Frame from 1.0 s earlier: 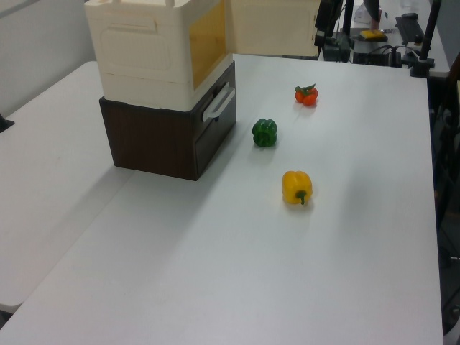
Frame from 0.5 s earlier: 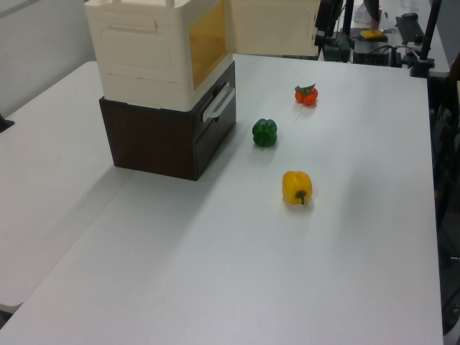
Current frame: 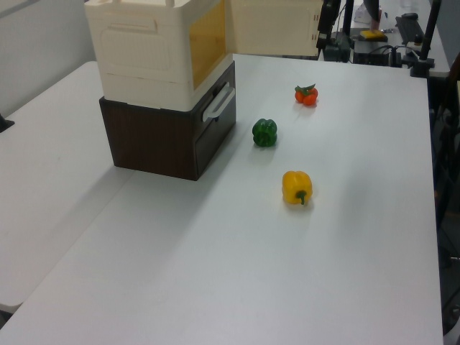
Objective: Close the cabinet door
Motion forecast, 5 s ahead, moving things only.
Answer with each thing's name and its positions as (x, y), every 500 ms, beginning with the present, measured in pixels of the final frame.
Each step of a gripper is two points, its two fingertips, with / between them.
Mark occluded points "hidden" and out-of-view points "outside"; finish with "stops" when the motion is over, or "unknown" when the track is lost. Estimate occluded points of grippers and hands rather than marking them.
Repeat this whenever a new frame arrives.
cream cabinet door with orange handle: (275, 25) (275, 25) (275, 25) (275, 25) (275, 25) (275, 25) (275, 28) (268, 33) (248, 39) (216, 44) (209, 43)
black robot gripper: (318, 47)/(322, 48) (322, 45)/(326, 46) (340, 40)/(344, 40) (354, 16)/(358, 17) (330, 16)/(333, 17) (301, 26)/(302, 28) (287, 30)/(289, 32) (272, 35)/(273, 37) (252, 41)/(253, 44) (231, 48)/(233, 51) (223, 48)/(225, 51)

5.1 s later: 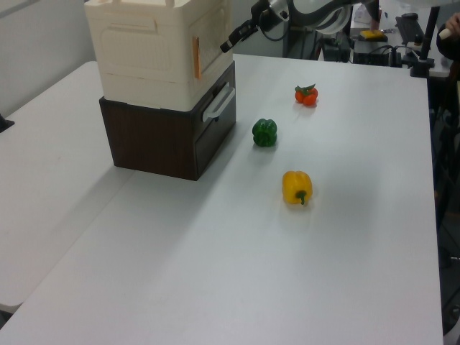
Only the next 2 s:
black robot gripper: (222, 47)/(224, 50) (223, 38)/(225, 42) (248, 42)/(251, 45) (303, 26)/(307, 27) (335, 32)/(339, 33)

